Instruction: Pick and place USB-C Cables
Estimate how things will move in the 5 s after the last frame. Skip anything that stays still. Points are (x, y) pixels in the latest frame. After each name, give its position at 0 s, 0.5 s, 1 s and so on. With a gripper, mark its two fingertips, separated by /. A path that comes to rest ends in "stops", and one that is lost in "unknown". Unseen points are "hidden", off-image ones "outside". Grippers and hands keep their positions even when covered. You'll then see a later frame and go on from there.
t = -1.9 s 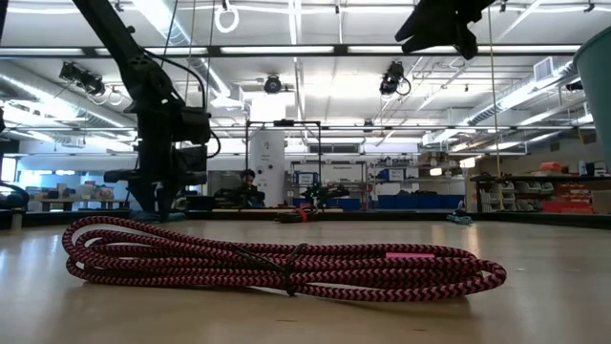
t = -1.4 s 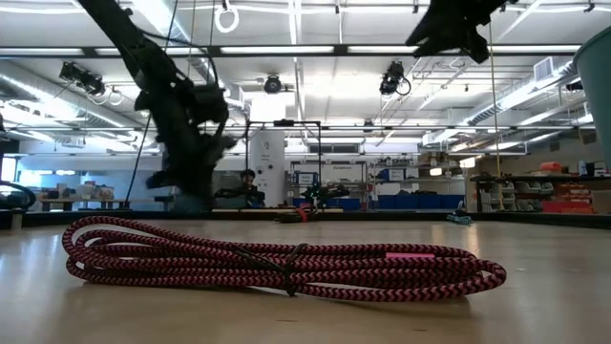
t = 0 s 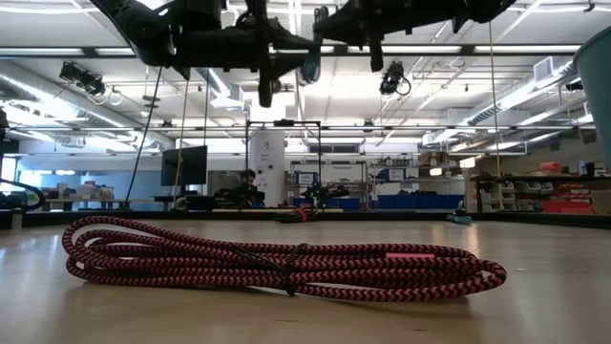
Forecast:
light blue coiled cable: (459, 219) (459, 219) (459, 219) (459, 219) (459, 219) (459, 219) (458, 219) (445, 211) (417, 169) (397, 125) hidden
robot's left gripper: (319, 60)/(319, 51) (276, 159)/(286, 141) (278, 156)/(287, 143) (283, 151)/(291, 137) (294, 135)/(303, 120) (295, 134)/(305, 117) (298, 132)/(307, 114) (297, 134)/(307, 116) (296, 135)/(306, 118) (299, 129)/(309, 107) (294, 126)/(308, 102)
robot's right gripper: (318, 25)/(319, 27) outside outside outside (471, 100)/(481, 107) (435, 178)/(453, 182) (439, 220)/(457, 221) (441, 222)/(442, 223) (421, 178)/(421, 178) (415, 91)/(415, 91) (457, 29)/(457, 29)

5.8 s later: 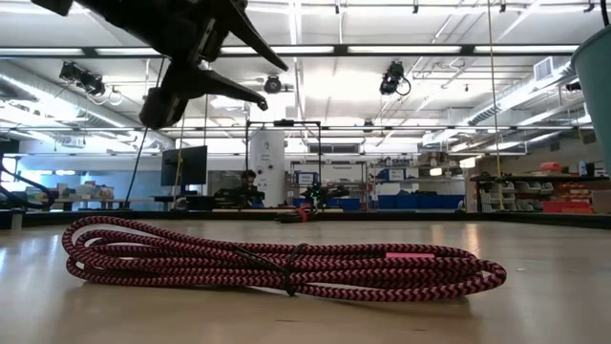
pink and black braided cable: (282, 263) (282, 263) (282, 263) (282, 263) (282, 263) (266, 247) (227, 207) hidden hidden hidden hidden
robot's left gripper: (267, 100)/(284, 68) (260, 92)/(276, 59) (261, 93)/(277, 62) (286, 3)/outside outside (154, 240)/(144, 235) (174, 212)/(176, 211) outside outside outside outside

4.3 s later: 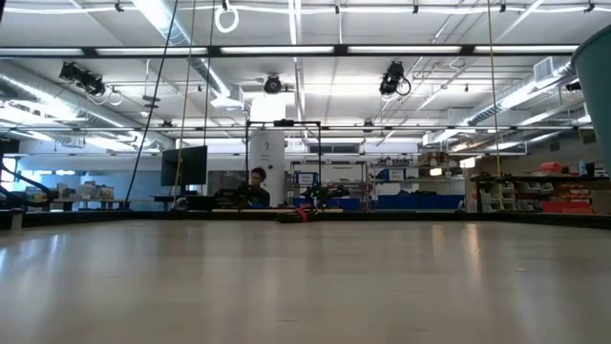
robot's left gripper: outside outside outside outside (398, 12)/outside (293, 103)/(325, 75) (258, 86)/(280, 68) (381, 10)/(385, 5) (345, 88)/(367, 67) (291, 128)/(312, 119) (286, 169)/(299, 165)
robot's right gripper: outside outside outside outside outside (402, 3)/(402, 4) outside outside outside outside (438, 7)/(447, 29)

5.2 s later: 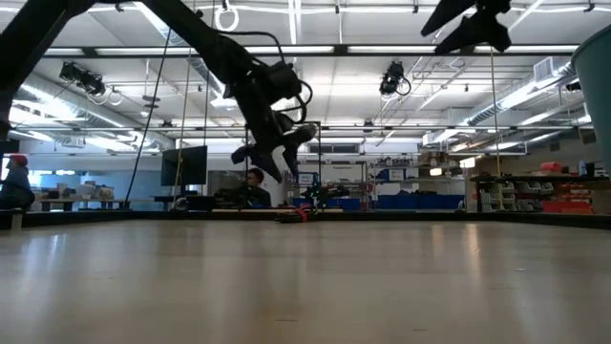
black cable with red strap: (297, 216) (303, 206) (308, 197) (315, 165) (325, 62) (333, 31) hidden hidden hidden hidden hidden
robot's left gripper: (283, 180)/(297, 176) (274, 220)/(294, 214) (292, 215)/(294, 214) (312, 169)/(313, 169) (313, 57)/(313, 56) (332, 16)/(332, 15) outside outside outside outside outside
robot's right gripper: (425, 34)/(436, 53) (388, 50)/(394, 72) (387, 64)/(390, 81) (399, 81)/(400, 94) (413, 73)/(410, 92) outside outside outside/(506, 22) outside/(518, 6) outside outside

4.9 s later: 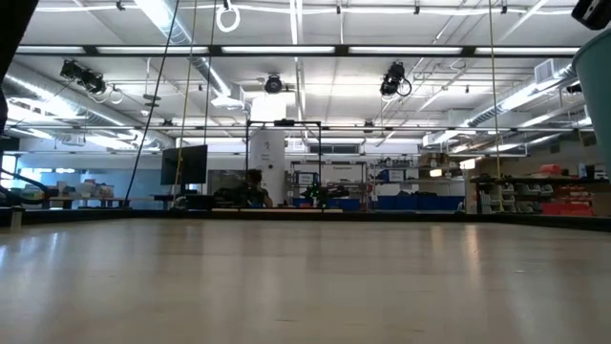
robot's left gripper: outside outside outside outside (247, 32)/(247, 30) outside outside (150, 6)/(149, 3) (156, 74)/(155, 72) (154, 84)/(153, 83) (155, 83)/(153, 81)

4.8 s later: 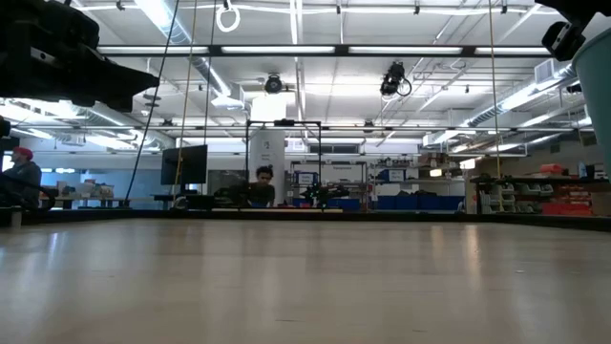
robot's right gripper: outside outside outside outside (475, 75)/(474, 76) (473, 82)/(472, 82) stops

